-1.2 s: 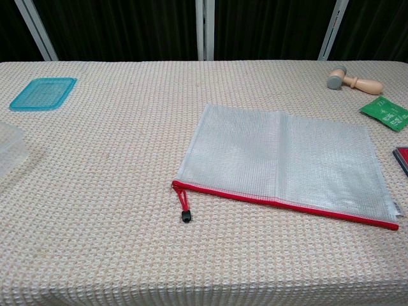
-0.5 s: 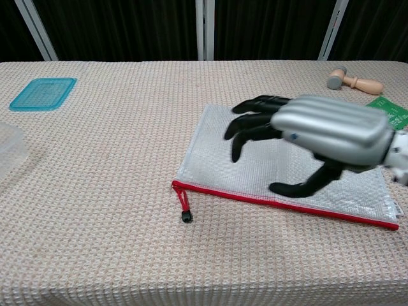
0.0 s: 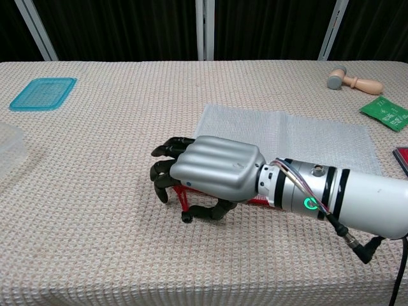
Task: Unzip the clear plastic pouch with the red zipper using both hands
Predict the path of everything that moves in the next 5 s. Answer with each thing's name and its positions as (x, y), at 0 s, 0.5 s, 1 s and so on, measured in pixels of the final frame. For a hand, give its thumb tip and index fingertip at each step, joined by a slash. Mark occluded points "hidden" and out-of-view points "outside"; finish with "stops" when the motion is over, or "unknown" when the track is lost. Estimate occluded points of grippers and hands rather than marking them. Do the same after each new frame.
clear mesh pouch with red zipper: (285, 161) (285, 161) (285, 161) (284, 160) (274, 158) (254, 159) (247, 160) (247, 160) (247, 160) (247, 160) (245, 158)
left robot hand: outside outside outside outside (0, 134)/(19, 87) (57, 148)/(81, 101) (98, 159)/(125, 110) (120, 156)/(138, 111) (131, 146)/(140, 116) (133, 137)/(135, 123) (130, 131)/(129, 124)
right robot hand: (190, 210)/(164, 200) (189, 210)/(169, 205) (188, 210)/(174, 207) (173, 198)/(169, 200) (137, 152)/(132, 156) (107, 111)/(101, 115) (98, 94)/(92, 98) (104, 92)/(98, 96) (107, 91)/(100, 95) (105, 90)/(99, 94) (109, 96)/(102, 100)

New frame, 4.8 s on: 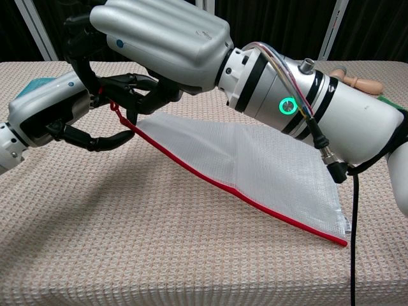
clear mesh pouch with red zipper: (246, 159) (244, 155) (234, 151) (225, 147) (217, 142) (209, 138) (201, 134) (189, 131) (181, 126) (178, 127) (182, 133)
left robot hand: (133, 133)/(132, 126) (127, 128)/(126, 121) (117, 120)/(117, 114) (108, 110)/(108, 104) (100, 99)/(99, 93) (92, 90)/(92, 84) (86, 82)/(85, 76) (78, 78)/(77, 73) (71, 78)/(71, 73) (72, 82)/(73, 77) (80, 96)/(80, 91)
right robot hand: (104, 89)/(98, 93) (117, 106)/(110, 110) (134, 111)/(128, 114) (143, 113)/(136, 117) (144, 115)/(137, 118) (151, 113)/(144, 117) (172, 118)/(165, 121) (212, 138)/(205, 142) (261, 170)/(253, 174) (296, 189)/(287, 192) (307, 197)/(298, 200)

